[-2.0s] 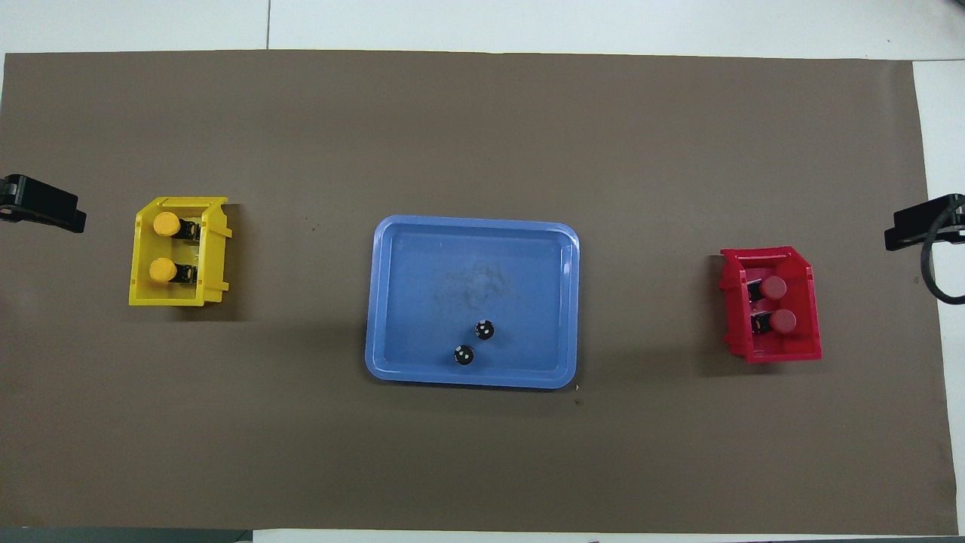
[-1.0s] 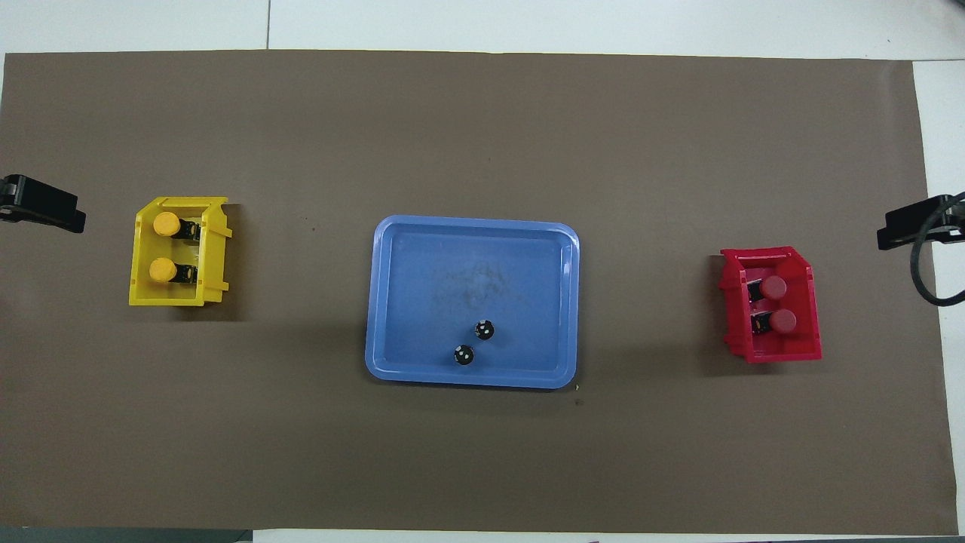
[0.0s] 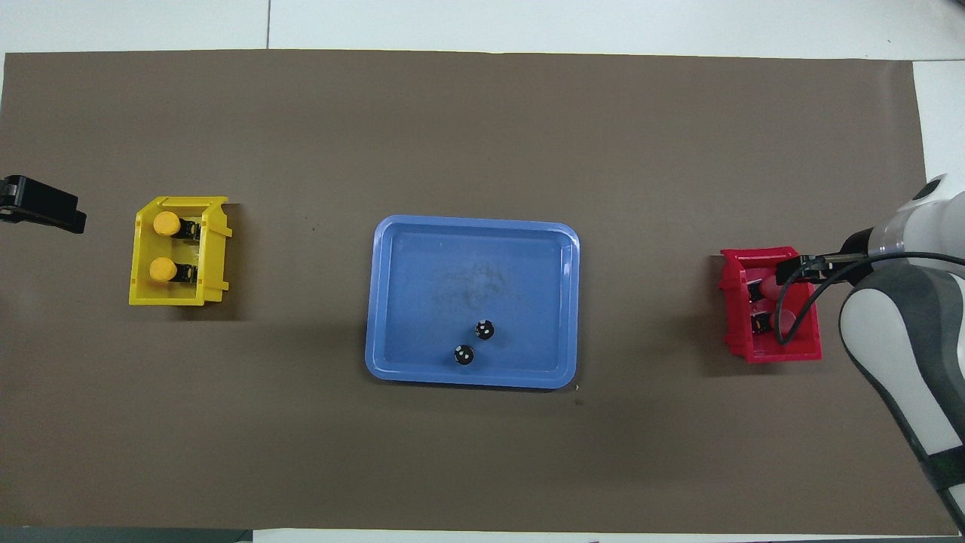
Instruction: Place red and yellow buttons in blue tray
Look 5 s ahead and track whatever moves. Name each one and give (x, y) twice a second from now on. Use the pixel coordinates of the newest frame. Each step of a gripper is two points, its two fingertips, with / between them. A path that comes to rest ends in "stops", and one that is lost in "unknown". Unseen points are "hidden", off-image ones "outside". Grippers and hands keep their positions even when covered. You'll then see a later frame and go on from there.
red button: (769, 288) (769, 288) (769, 288) (773, 290) (740, 261) (675, 217) hidden hidden (492, 264) stops
robot's left gripper: (73, 219)/outside (73, 219)/outside (77, 220)/outside (76, 220)/outside (75, 220)/outside (75, 221)/outside (74, 239)/outside (108, 228)/(39, 231) (159, 246)/(112, 248) (177, 269)/(134, 272) (180, 268)/(139, 270)
robot's right gripper: (832, 274)/(782, 276) (803, 270)/(762, 271) (805, 283)/(767, 284) (793, 292)/(769, 293) (790, 252)/(764, 254) (626, 228)/(598, 225) (523, 264)/(499, 260) (511, 268)/(488, 264) (546, 231)/(501, 225) (822, 271)/(775, 275) (808, 296)/(769, 301)

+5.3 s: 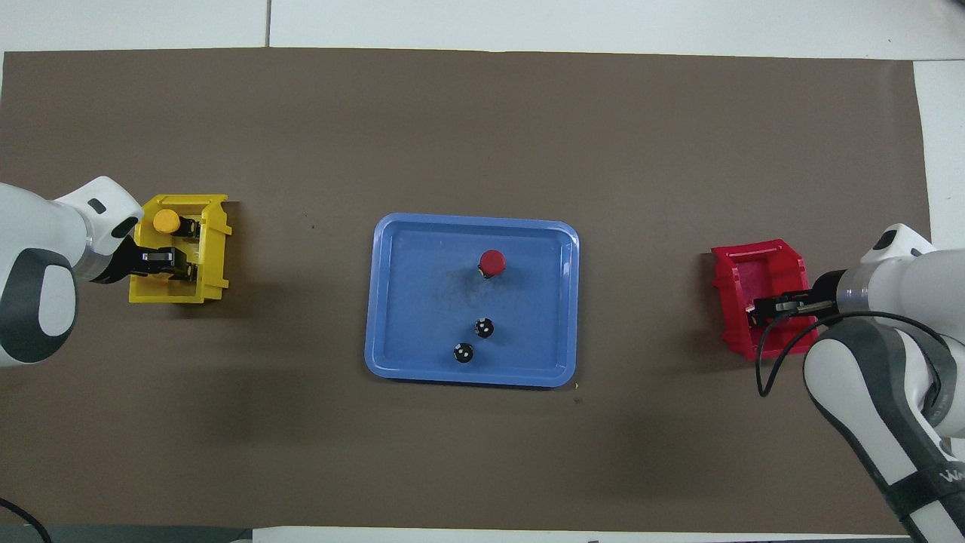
red button: (772, 315) (772, 318) (776, 311) (727, 261) (666, 232) (607, 235) hidden hidden (546, 267) stops
yellow button: (170, 270) (161, 265) (337, 263) (412, 268) (443, 273) stops
yellow button: (175, 225) (175, 225) hidden (175, 225) (175, 225) hidden hidden (175, 225) (175, 225) (175, 225) (196, 211)
robot's left gripper: (178, 266)/(142, 268) (163, 260)/(136, 261) (337, 247)/(309, 254) (446, 271)/(422, 278) (443, 261)/(420, 268) (431, 254)/(376, 276) (228, 230)/(163, 240) (171, 213)/(122, 218) (191, 218)/(148, 221) (181, 218)/(157, 220) (182, 200)/(154, 204)
robot's right gripper: (796, 300)/(759, 305) (786, 309)/(754, 314) (784, 303)/(762, 308) (759, 252)/(732, 255) (672, 228)/(644, 226) (603, 228)/(577, 224) (565, 250)/(541, 247) (564, 261)/(541, 258) (564, 263)/(531, 259) (717, 221)/(655, 203) (913, 238)/(836, 225)

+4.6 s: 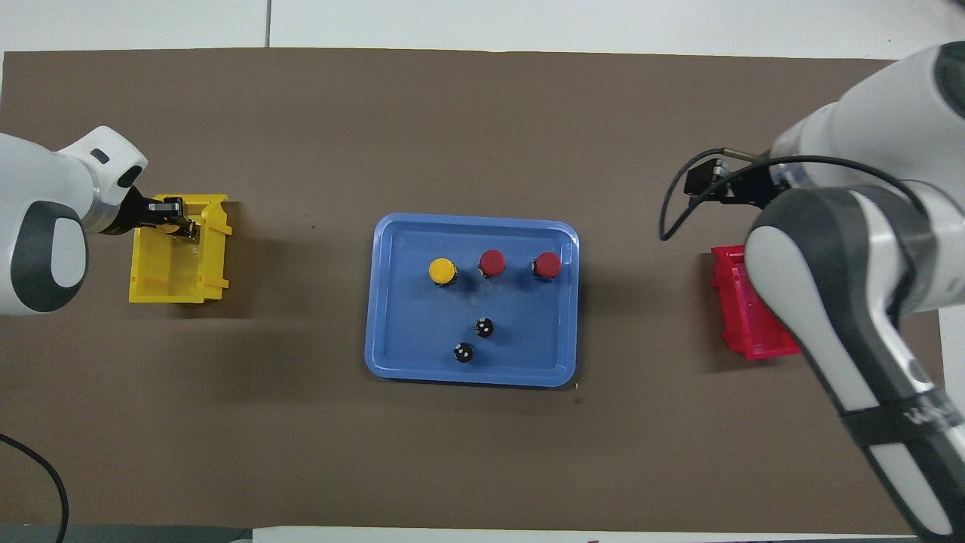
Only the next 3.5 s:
yellow button: (175, 225) (209, 210) (397, 254) (400, 265) stops
robot's left gripper: (178, 218)/(154, 220) (228, 200)/(199, 204) (411, 247)/(387, 252) (409, 255)/(386, 261) (408, 253)/(378, 260) (391, 263)/(332, 274) (235, 247)/(167, 245) (135, 238)/(66, 234)
robot's right gripper: (763, 218)/(698, 200) (946, 244)/(866, 231) outside/(910, 232) outside/(905, 236) stops

